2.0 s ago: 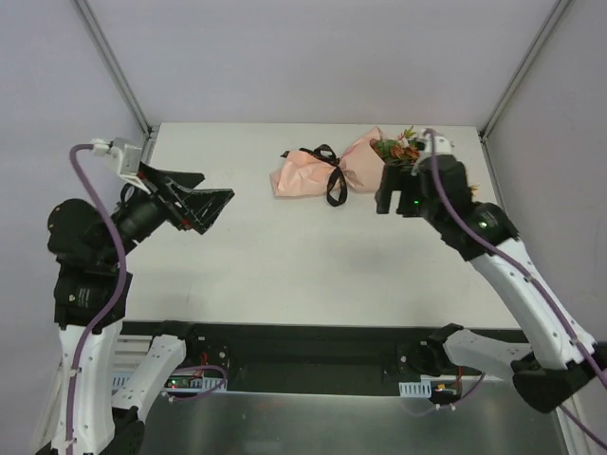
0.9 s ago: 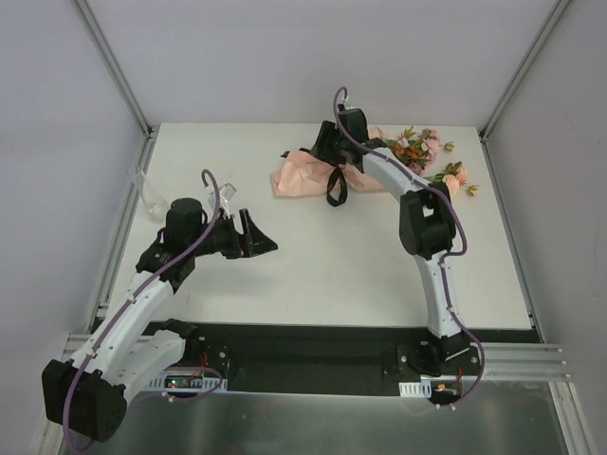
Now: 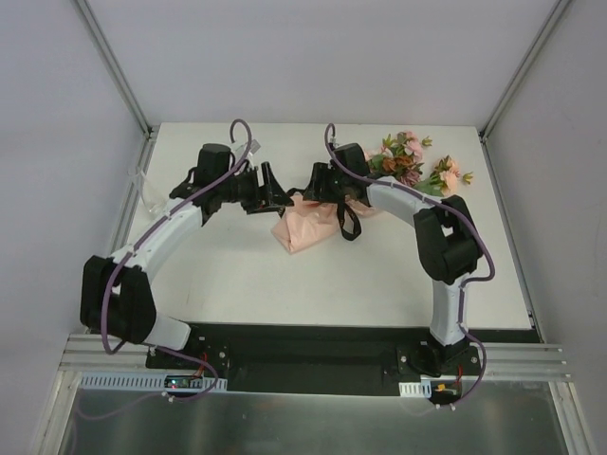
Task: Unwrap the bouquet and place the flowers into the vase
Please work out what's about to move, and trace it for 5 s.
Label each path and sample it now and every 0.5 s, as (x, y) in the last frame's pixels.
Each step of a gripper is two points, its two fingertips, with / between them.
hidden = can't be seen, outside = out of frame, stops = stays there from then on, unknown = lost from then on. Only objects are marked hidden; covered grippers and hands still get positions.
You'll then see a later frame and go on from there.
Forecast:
black ribbon: (331, 207) (331, 207) (331, 207) (331, 207) (331, 207) (331, 206) (329, 201) (333, 197) (345, 187) (347, 208) (349, 231)
bunch of pink and orange flowers: (412, 171) (412, 171) (412, 171) (412, 171) (412, 171) (411, 170) (409, 170) (411, 171) (417, 180) (420, 184) (423, 187)
pale cream rose stem: (376, 163) (376, 163) (376, 163) (376, 163) (376, 163) (375, 163) (374, 162) hidden (381, 173) (383, 174) (385, 176)
robot's left gripper: (279, 207)/(293, 202) (294, 197)/(301, 190) (299, 206)/(300, 206) (299, 214)/(299, 214) (301, 215)/(301, 215) (301, 218)/(301, 218) (300, 222)/(300, 222) (300, 223)/(300, 223) (300, 224)/(300, 224) (299, 224)/(301, 223) (310, 218)/(313, 216)
robot's right gripper: (305, 198)/(320, 199) (307, 169)/(320, 166) (310, 190)/(317, 187) (302, 187)/(311, 182) (298, 195)/(305, 191) (302, 184)/(302, 184) (326, 173)/(326, 173) (339, 152)/(339, 152) (373, 127)/(373, 127) (355, 245)/(355, 245) (341, 230)/(353, 228)

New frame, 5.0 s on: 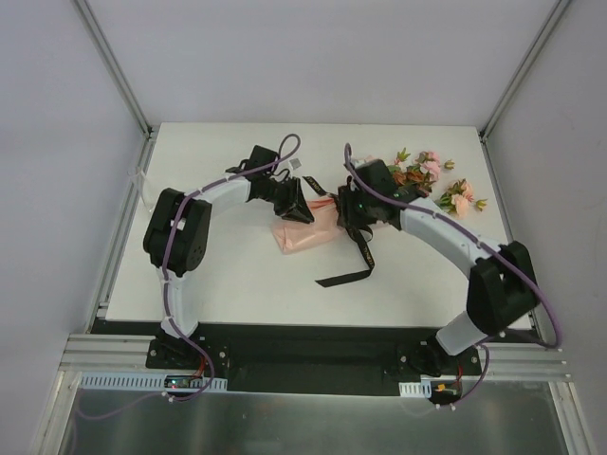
black ribbon: (349, 233) (349, 233) (349, 233) (349, 233) (349, 233) (348, 233) (340, 244) (325, 263) (322, 269) stops
robot's left gripper: (311, 219)/(314, 218) (312, 230)/(314, 229) (309, 234)/(311, 233) (309, 234)/(311, 233) (309, 233)/(311, 233) (309, 233)/(310, 232) (309, 232)/(310, 231) (307, 226)/(312, 223) (313, 216)/(315, 215) (312, 223)/(314, 222) (312, 223)/(314, 222)
robot's right gripper: (339, 224)/(351, 222) (322, 193)/(334, 190) (332, 196)/(341, 193) (333, 194)/(340, 192) (332, 189)/(332, 189) (340, 186)/(340, 186) (314, 221)/(314, 221) (303, 257)/(314, 251) (337, 207)/(345, 205) (334, 203)/(338, 202) (344, 205)/(348, 204)

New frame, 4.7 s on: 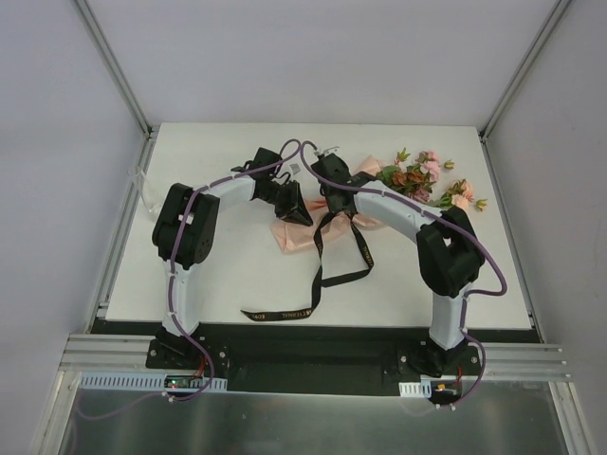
black ribbon: (322, 269) (322, 269) (322, 269) (322, 269) (322, 269) (323, 267) (330, 256) (336, 241) (353, 227) stops
robot's right gripper: (340, 204)/(343, 203) (344, 205)/(348, 204) (342, 209)/(347, 207) (346, 211)/(350, 210) (344, 212)/(347, 212) (347, 209)/(347, 209) (356, 200)/(356, 200) (336, 193)/(336, 193) (391, 179)/(391, 179) (384, 185)/(384, 185) (328, 198)/(328, 198)

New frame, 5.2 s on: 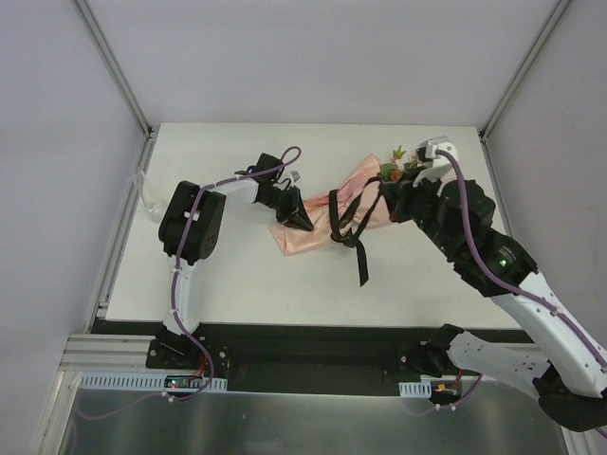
pink wrapping paper: (344, 209) (344, 209) (344, 209) (344, 209) (344, 209) (344, 209) (344, 209) (344, 208) (341, 200) (338, 184) (345, 194)
black ribbon: (353, 221) (441, 252) (464, 275) (449, 280) (444, 278) (438, 276) stops
robot's left gripper: (312, 228)/(314, 227) (312, 228)/(314, 227) (312, 228)/(314, 227) (312, 228)/(314, 227) (310, 223)/(318, 219) (304, 200)/(317, 197) (284, 204)/(301, 199) (287, 214)/(295, 211) (298, 204)/(300, 203) (304, 202)/(306, 202) (316, 217)/(330, 214)
robot's right gripper: (380, 185)/(380, 185) (566, 219)/(566, 219) (555, 224)/(555, 224) (431, 232)/(431, 232) (435, 269)/(435, 269) (416, 245)/(439, 256) (343, 224)/(366, 225) (355, 228)/(377, 232) (364, 233)/(373, 236) (358, 210)/(368, 213) (389, 208)/(407, 215)

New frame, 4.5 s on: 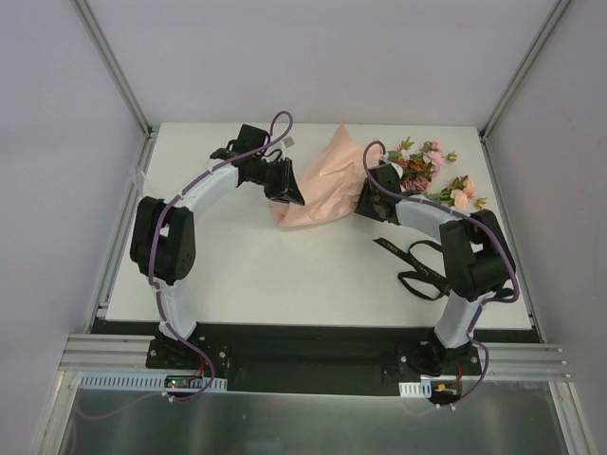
pink wrapping paper: (338, 184) (345, 194) (353, 204) (361, 216) (368, 231) (372, 239) (369, 239) (363, 237) (358, 234) (354, 232) (345, 228)
bunch of pink and orange flowers: (422, 180) (420, 181) (419, 182) (417, 182) (417, 182) (417, 182) (416, 183) (414, 184) stops
pale cream rose stem: (387, 164) (384, 167) (381, 170) (379, 173) (379, 173) (379, 173) (377, 174) (373, 176) (369, 179) stops
robot's left gripper: (304, 202)/(306, 202) (317, 217)/(331, 214) (347, 244)/(358, 245) (352, 256)/(362, 258) (355, 276)/(367, 279) (345, 255)/(358, 259) (318, 219)/(333, 221) (315, 219)/(330, 220) (298, 206)/(315, 208) (297, 200)/(314, 203) (268, 177)/(292, 184)
robot's right gripper: (358, 209)/(368, 213) (390, 207)/(408, 215) (414, 202)/(435, 212) (409, 191)/(432, 199) (401, 213)/(421, 220) (389, 251)/(400, 255) (365, 241)/(374, 244) (342, 205)/(353, 207) (312, 180)/(332, 185) (303, 228)/(324, 229) (260, 254)/(279, 248)

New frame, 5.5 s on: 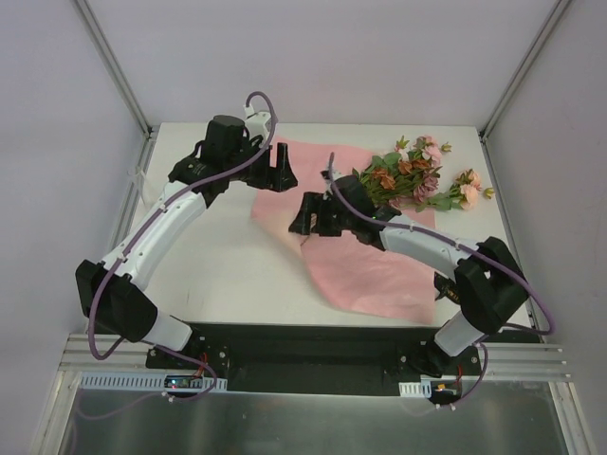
pink wrapping paper: (350, 227) (344, 229) (339, 230) stops
pale cream rose stem: (367, 180) (367, 180) (367, 180) (367, 180) (367, 180) (367, 180) (368, 162) (360, 147) (303, 154) (266, 161) (251, 165)
robot's left gripper: (275, 176)/(297, 182) (265, 191)/(287, 195) (273, 190)/(295, 194) (272, 202)/(293, 206) (276, 205)/(296, 208) (278, 206)/(298, 209) (279, 206)/(298, 210) (277, 204)/(297, 208) (276, 201)/(293, 206) (240, 180)/(266, 177) (245, 185)/(268, 178)
robot's right gripper: (290, 229)/(311, 230) (252, 250)/(272, 248) (289, 230)/(308, 234) (329, 176)/(338, 183) (346, 187)/(354, 193) (342, 190)/(349, 196) (346, 193)/(347, 194) (351, 160)/(351, 160) (302, 187)/(302, 187) (273, 192)/(273, 192) (263, 197)/(263, 197)

